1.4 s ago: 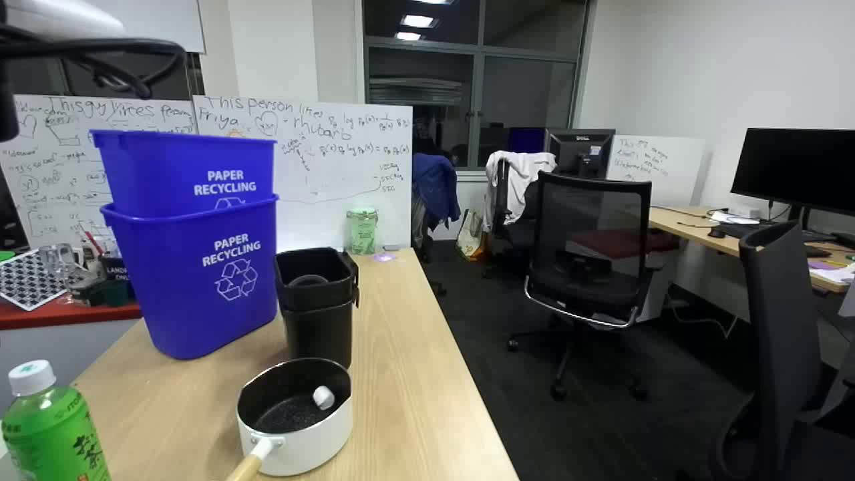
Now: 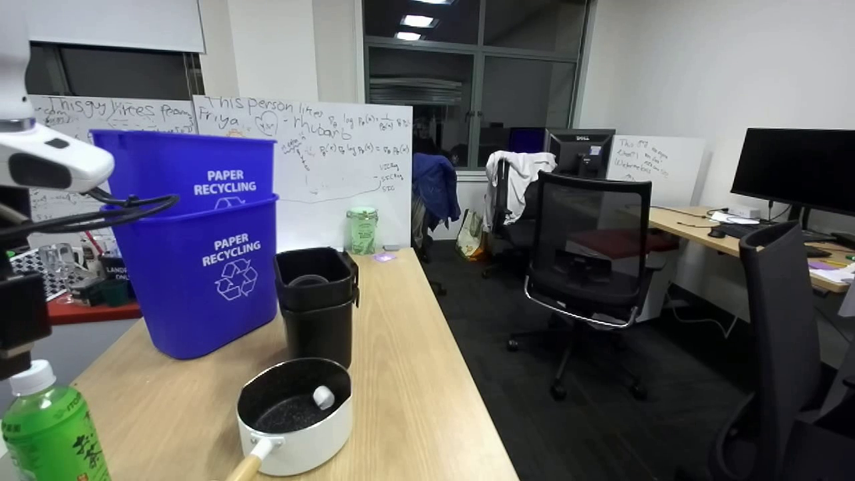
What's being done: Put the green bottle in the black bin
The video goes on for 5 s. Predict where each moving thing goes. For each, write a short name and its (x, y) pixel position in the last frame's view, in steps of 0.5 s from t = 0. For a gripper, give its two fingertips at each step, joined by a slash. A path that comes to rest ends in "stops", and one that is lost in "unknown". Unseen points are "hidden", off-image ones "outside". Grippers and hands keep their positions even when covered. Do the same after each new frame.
green bottle with white cap: (57, 446) (57, 446) (57, 446) (57, 446) (57, 446) (58, 446) (69, 431) (101, 372) (165, 280) (232, 199) (275, 147)
gripper: (19, 372)/outside (24, 371)/outside (2, 379)/outside (55, 392)/outside (78, 381)/outside (74, 391)/(6, 389) (69, 387)/(36, 386) (92, 334)/(62, 334) (154, 231)/(128, 234) (219, 157)/(199, 161) (259, 109)/(241, 116)

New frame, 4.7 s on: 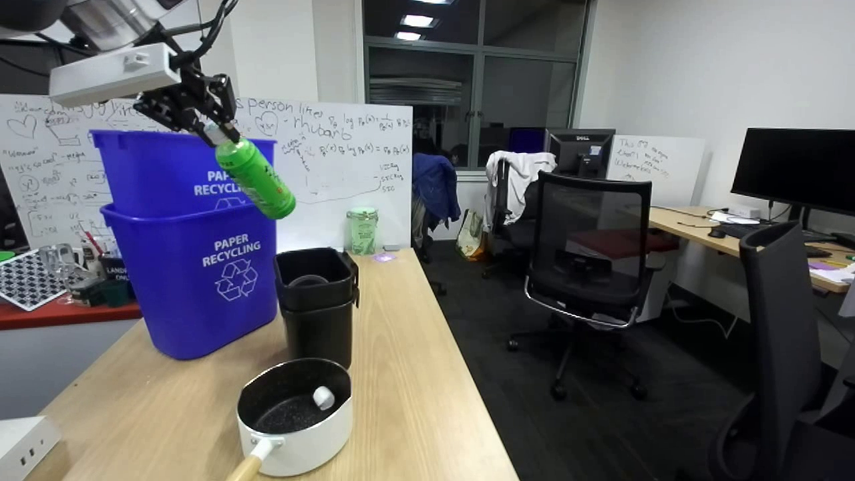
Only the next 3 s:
green bottle with white cap: (252, 175) (283, 159) (294, 189) (291, 215) (297, 246) (302, 267) (302, 267)
gripper: (238, 138)/(219, 142) (265, 116)/(247, 123) (276, 149)/(258, 156) (269, 183)/(251, 189) (265, 216)/(245, 222) (272, 210)/(229, 223) (271, 211)/(229, 223)

